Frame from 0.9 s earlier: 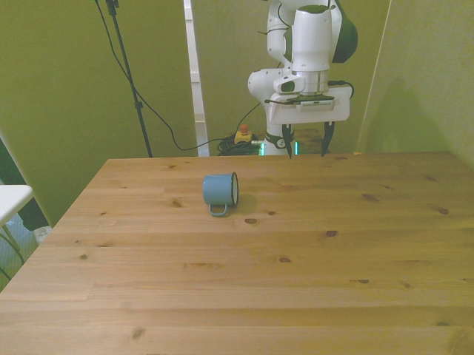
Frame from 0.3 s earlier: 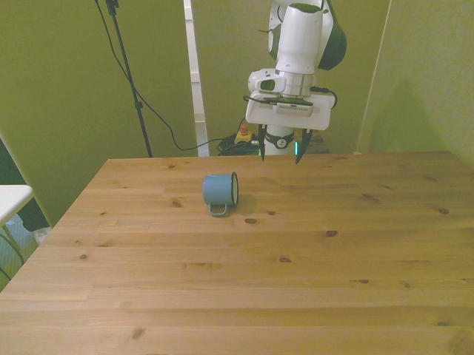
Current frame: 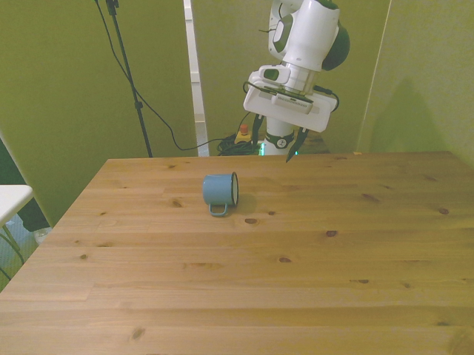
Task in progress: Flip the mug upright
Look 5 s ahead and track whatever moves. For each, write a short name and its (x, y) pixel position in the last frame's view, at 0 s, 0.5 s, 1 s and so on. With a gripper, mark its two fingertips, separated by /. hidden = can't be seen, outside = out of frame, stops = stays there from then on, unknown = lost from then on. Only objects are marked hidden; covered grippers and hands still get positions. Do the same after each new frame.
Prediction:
blue enamel mug: (221, 192) (221, 192) (221, 192) (221, 192) (221, 192) (220, 192) (219, 192) (217, 193) (217, 193) (220, 191) (235, 185)
gripper: (255, 151)/(285, 159) (237, 153)/(266, 167) (229, 147)/(254, 167) (234, 160)/(258, 181) (228, 166)/(250, 189) (210, 166)/(230, 190) (197, 169)/(217, 193) (193, 173)/(213, 196) (199, 179)/(211, 193) (205, 184)/(208, 187) (212, 178)/(212, 178)

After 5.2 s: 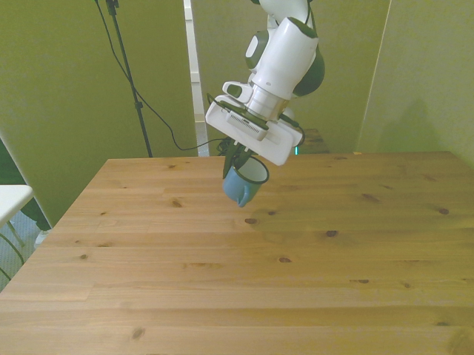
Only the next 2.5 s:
blue enamel mug: (245, 181) (324, 196) (353, 229) (354, 241) (351, 239) (344, 239)
gripper: (224, 177)/(224, 177) (300, 199)/(300, 199) (331, 232)/(331, 232) (331, 245)/(331, 245) (325, 245)/(325, 245) (311, 233)/(325, 236)

